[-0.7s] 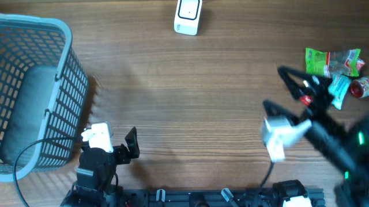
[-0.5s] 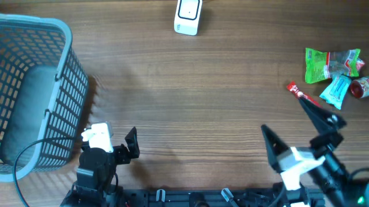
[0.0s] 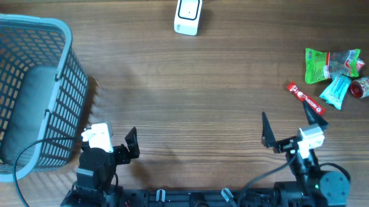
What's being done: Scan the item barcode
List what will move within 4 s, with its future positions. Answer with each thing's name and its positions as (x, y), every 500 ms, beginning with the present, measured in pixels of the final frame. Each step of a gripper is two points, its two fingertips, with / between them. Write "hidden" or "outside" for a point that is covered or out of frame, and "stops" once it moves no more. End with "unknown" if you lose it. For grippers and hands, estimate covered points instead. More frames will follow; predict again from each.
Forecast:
robot's left gripper: (105, 132)/(134, 129) (105, 132)/(134, 129) (105, 132)/(134, 129) (104, 132)/(134, 129) (96, 112)/(125, 108) stops
robot's right gripper: (264, 111)/(302, 100) (257, 107)/(290, 99) (258, 108)/(290, 103) stops

